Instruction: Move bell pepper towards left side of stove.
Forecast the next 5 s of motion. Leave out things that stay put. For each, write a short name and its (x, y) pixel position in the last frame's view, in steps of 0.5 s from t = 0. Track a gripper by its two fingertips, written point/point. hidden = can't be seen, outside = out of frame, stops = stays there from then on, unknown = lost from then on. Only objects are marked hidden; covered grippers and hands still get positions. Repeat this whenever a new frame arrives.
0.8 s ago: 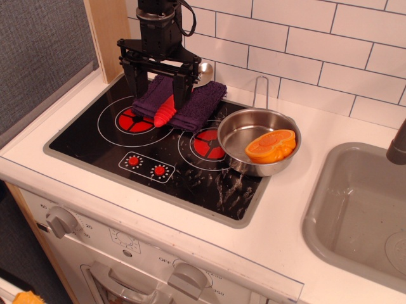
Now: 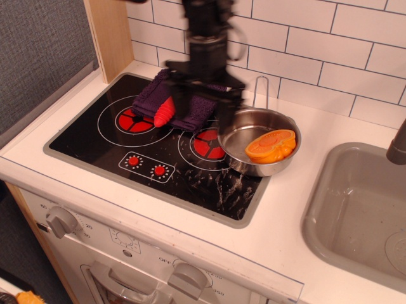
orange toy bell pepper half: (271, 146) (272, 148) (277, 149) (255, 112) (197, 64) (112, 91) (76, 115) (82, 116) stops
steel pan with wire handle: (259, 139) (262, 140) (270, 140) (263, 142) (259, 143) stops
black robot gripper: (180, 118)/(223, 131) (223, 138)/(264, 153) (249, 153)/(291, 169) (228, 121)/(269, 134) (174, 70)/(214, 79) (87, 98)/(124, 108) (54, 120)/(86, 132) (56, 113)/(89, 125) (59, 96)/(93, 110) (61, 88)/(95, 103) (61, 88)/(95, 103)

